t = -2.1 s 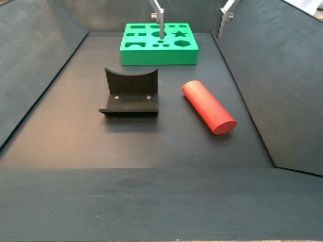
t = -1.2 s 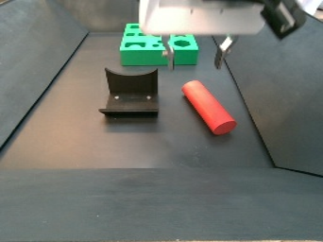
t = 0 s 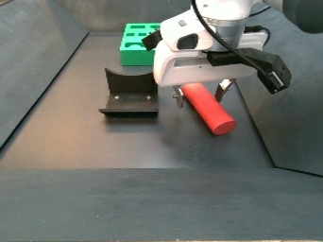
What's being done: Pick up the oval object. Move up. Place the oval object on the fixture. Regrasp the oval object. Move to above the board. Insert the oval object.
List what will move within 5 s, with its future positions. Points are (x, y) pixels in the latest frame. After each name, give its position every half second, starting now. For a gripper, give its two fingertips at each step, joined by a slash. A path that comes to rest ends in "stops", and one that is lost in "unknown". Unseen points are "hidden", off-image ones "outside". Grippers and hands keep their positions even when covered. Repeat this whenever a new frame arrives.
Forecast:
red oval peg: (208, 107) (208, 107) (207, 107) (206, 107) (207, 103) (209, 92) (213, 74) (218, 54) (219, 22) (183, 1) (160, 2)
gripper: (181, 106)/(214, 100) (183, 109)/(215, 103) (194, 111)/(208, 108) (194, 109)/(209, 107) (193, 109)/(208, 106) (196, 95)/(212, 93) (198, 80)/(215, 79) (202, 59)/(219, 57) (199, 30)/(219, 30) (168, 6)/(189, 10) outside

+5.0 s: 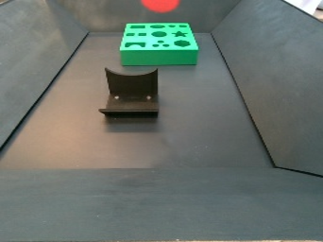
red oval peg: (160, 2) (146, 10) (133, 20) (128, 33) (129, 51) (129, 69) (129, 76) stops
gripper: outside outside/(155, 1) (118, 23)/(137, 24) (119, 22)/(139, 23) (122, 48)/(140, 48) (122, 77)/(138, 76) (122, 77)/(138, 77) (110, 69)/(147, 69) (105, 41)/(145, 40) (116, 34)/(157, 34) (136, 34)/(177, 34)

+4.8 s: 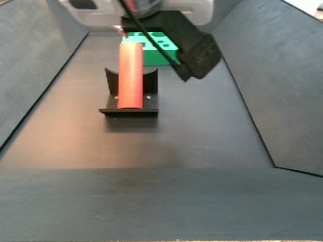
gripper: (129, 34)/(170, 34) (151, 38)/(191, 40) (167, 46)/(198, 52) (170, 48)/(196, 56) (173, 49)/(191, 57) (176, 52)/(183, 55) (176, 53)/(179, 54) (165, 53)/(165, 54) (155, 53)/(154, 54) (148, 53)/(146, 55) (143, 53)/(139, 55)

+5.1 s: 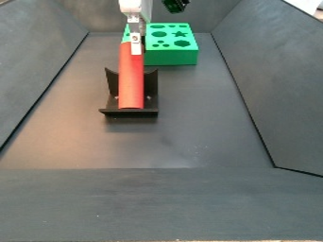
red oval peg: (131, 76) (132, 72) (132, 69) (137, 54) (144, 31) (152, 19) (161, 7) hidden hidden hidden hidden
gripper: (141, 53)/(138, 55) (137, 53)/(133, 55) (132, 54)/(130, 55) (139, 36)/(139, 35) (144, 12)/(144, 8) outside outside outside outside outside outside

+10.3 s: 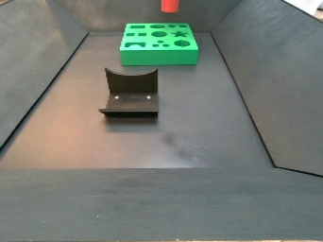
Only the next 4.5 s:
red oval peg: (170, 4) (167, 4) (164, 5) (162, 6) (160, 7) (158, 8) (158, 9) (158, 11) stops
gripper: outside outside outside outside outside outside outside outside outside outside/(162, 2)

